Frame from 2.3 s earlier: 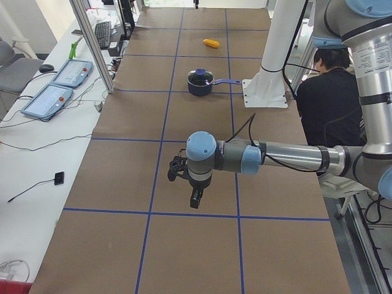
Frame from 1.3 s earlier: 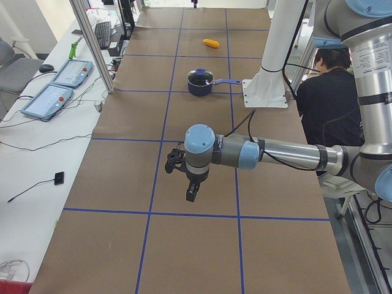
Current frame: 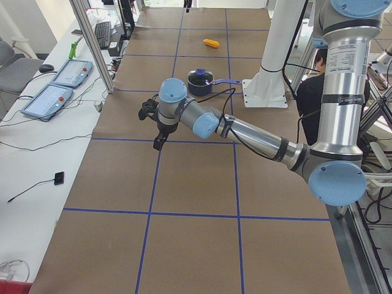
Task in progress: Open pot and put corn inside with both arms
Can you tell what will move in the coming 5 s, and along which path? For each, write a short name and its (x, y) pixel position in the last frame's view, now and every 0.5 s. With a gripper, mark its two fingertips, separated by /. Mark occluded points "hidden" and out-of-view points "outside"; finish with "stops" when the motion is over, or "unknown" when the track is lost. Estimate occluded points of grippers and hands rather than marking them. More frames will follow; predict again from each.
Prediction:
glass lid with blue knob: (200, 77) hidden hidden (200, 77) (200, 77) (200, 77) (200, 77) (202, 73) (198, 83) (194, 104) (193, 134)
robot's left gripper: (161, 142)/(170, 127) (174, 111)/(178, 98) (189, 87)/(191, 76) (193, 78)/(195, 68) (198, 76)/(199, 67) (200, 78)/(200, 69) (200, 78)/(200, 72) (201, 74)/(201, 68) (199, 77)/(201, 71) (189, 103)/(194, 96) (188, 139)/(194, 131)

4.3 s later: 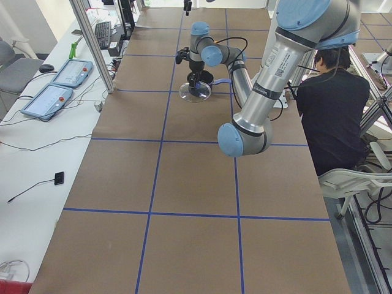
glass lid with blue knob: (195, 92) (194, 122) (192, 152) (194, 162) (196, 167) (198, 173) stops
robot's left gripper: (193, 90)/(197, 83) (187, 125)/(193, 118) (189, 155)/(195, 147) (195, 166)/(201, 157) (196, 172)/(202, 164) (193, 173)/(202, 160) (182, 177)/(191, 161) (179, 196)/(189, 177) stops
robot's right gripper: (187, 17)/(185, 12) (187, 18)/(185, 13) (187, 18)/(185, 13) (187, 17)/(184, 12) (187, 18)/(185, 13) (187, 18)/(185, 13) (187, 18)/(185, 13) (188, 20)/(187, 15) (199, 31)/(199, 25) (204, 41)/(206, 35) (207, 46)/(209, 40)

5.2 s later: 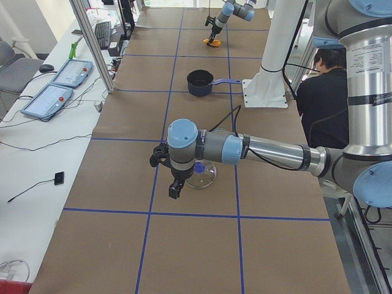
yellow corn cob: (212, 43) (210, 43) (205, 52) (200, 63) (198, 72) (199, 79) stops
robot's left gripper: (177, 196)/(188, 177) (178, 197)/(188, 178) (178, 197)/(189, 178) (178, 197)/(188, 178) (177, 196)/(188, 177) (177, 197)/(188, 178) (179, 203)/(189, 184) (182, 209)/(190, 189) (184, 209)/(191, 187) stops
robot's right gripper: (207, 46)/(209, 42) (205, 47)/(206, 44) (195, 60)/(196, 58) (191, 70)/(191, 69) (191, 73)/(192, 70) (182, 62)/(183, 58) (171, 33)/(170, 27) (179, 11)/(176, 5) (191, 6)/(189, 0) stops

